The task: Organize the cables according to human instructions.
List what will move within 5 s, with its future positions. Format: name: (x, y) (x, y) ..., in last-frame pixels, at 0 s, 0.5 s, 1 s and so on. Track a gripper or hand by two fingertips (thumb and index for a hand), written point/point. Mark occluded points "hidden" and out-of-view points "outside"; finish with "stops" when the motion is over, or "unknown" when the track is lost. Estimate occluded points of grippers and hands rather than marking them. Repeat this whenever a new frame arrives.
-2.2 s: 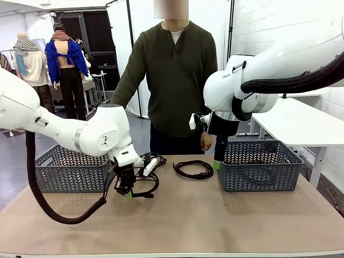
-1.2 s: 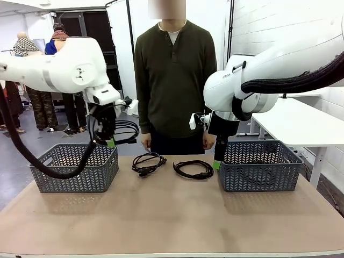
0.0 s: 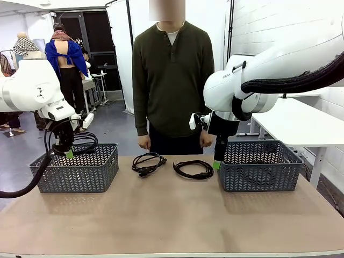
coiled black cable: (76, 145) (78, 147) (79, 149) (80, 179) stops
robot's left gripper: (71, 158)/(72, 156) (73, 161)/(74, 159) (75, 162)/(76, 161) (75, 162)/(78, 156) (74, 160)/(80, 148) (75, 160)/(81, 147) (75, 160)/(81, 147) (87, 155)/(90, 142) (99, 164)/(101, 151) (104, 174)/(103, 159) (104, 175)/(104, 160)

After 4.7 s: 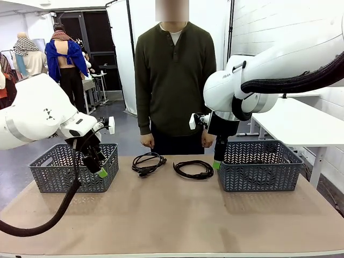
hand on the left: (153, 147)/(151, 148) (154, 147)/(152, 148) (155, 147)/(153, 149) (159, 144)/(156, 146) (155, 144)/(153, 146) (153, 145)/(150, 147) (145, 146)/(143, 148) (139, 147)/(137, 149) (140, 147)/(137, 149) (143, 146)/(141, 149) (145, 146)/(142, 149)
hand on the right: (203, 146)/(205, 147) (205, 146)/(208, 148) (239, 138)/(248, 141) (237, 139)/(249, 141) (237, 139)/(250, 141) (237, 138)/(250, 140) stops
robot's right gripper: (218, 154)/(215, 167) (218, 154)/(215, 167) (218, 154)/(215, 167) (218, 154)/(215, 167) (218, 154)/(215, 167) (218, 154)/(215, 167) (214, 154)/(211, 166) (203, 153)/(199, 165) (197, 158)/(193, 169) stops

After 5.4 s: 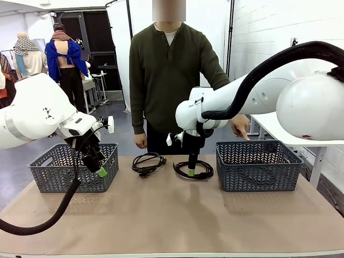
coiled black cable: (193, 170) (193, 170) (193, 170) (193, 170) (193, 169) (193, 169) (189, 167) (188, 152) (197, 142) (208, 133) (212, 132)
hand on the right: (238, 136)/(249, 140) (238, 136)/(249, 140) (238, 136)/(249, 140) (238, 136)/(249, 140) (238, 136)/(249, 140) (238, 136)/(249, 140) (238, 136)/(249, 140) (237, 136)/(249, 140) (222, 139)/(231, 142) (204, 143)/(208, 145) (198, 145)/(201, 146)
robot's right gripper: (193, 165)/(191, 175) (191, 168)/(189, 178) (191, 169)/(189, 179) (190, 171)/(188, 181) (190, 173)/(188, 182) (189, 175)/(188, 179) (188, 176)/(188, 177) (186, 163)/(186, 164) (192, 148)/(192, 149) (210, 141)/(210, 142) (212, 141)/(212, 143)

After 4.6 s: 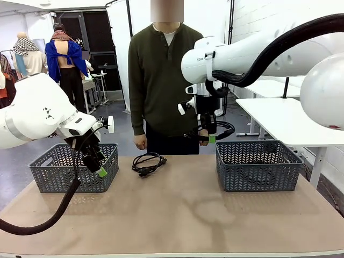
coiled black cable: (211, 131) (212, 132) (212, 130) (227, 133) (243, 136) (250, 141) (251, 141) (252, 142) (252, 170) stops
robot's right gripper: (213, 141)/(213, 142) (212, 141)/(212, 142) (212, 141)/(213, 142) (230, 140)/(230, 141) (246, 148)/(246, 149) (253, 152)/(254, 153) (252, 151)/(253, 152) (253, 153)/(254, 154) (251, 152)/(255, 157) (249, 144)/(256, 153) (250, 143)/(256, 153)

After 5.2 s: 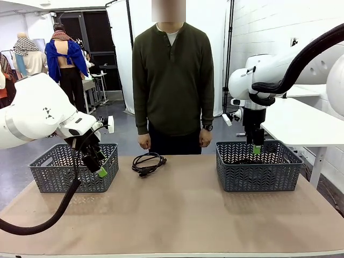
hand on the left: (149, 147)/(147, 149) (149, 147)/(147, 149) (149, 147)/(146, 149) (149, 147)/(147, 149) (151, 148)/(148, 150) (153, 148)/(150, 150) (154, 146)/(151, 148) (156, 144)/(153, 146) (157, 143)/(154, 145) (152, 144)/(150, 147) (146, 146)/(144, 148)
hand on the right: (200, 145)/(203, 147) (200, 146)/(203, 147) (199, 146)/(203, 148) (200, 145)/(203, 148) (208, 144)/(212, 146) (232, 139)/(239, 142) (238, 139)/(249, 141) stops
robot's right gripper: (250, 143)/(256, 153) (246, 137)/(246, 146) (233, 136)/(227, 146) (221, 144)/(214, 158) (219, 149)/(212, 164) (219, 148)/(212, 163) (219, 148)/(212, 163) (219, 148)/(212, 163) (219, 148)/(212, 163) (219, 148)/(212, 163) (197, 142)/(197, 158)

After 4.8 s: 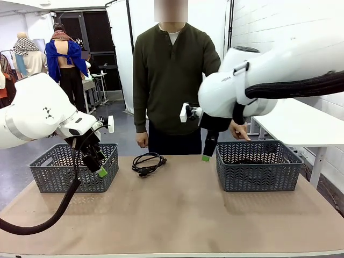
robot's right gripper: (208, 144)/(204, 159) (181, 144)/(187, 158) (170, 142)/(178, 156) (169, 142)/(177, 155) (168, 142)/(176, 155) (164, 146)/(172, 159) (158, 151)/(166, 164) (157, 157)/(164, 168) (156, 159)/(164, 170) (158, 160)/(165, 170) (159, 163)/(166, 173)

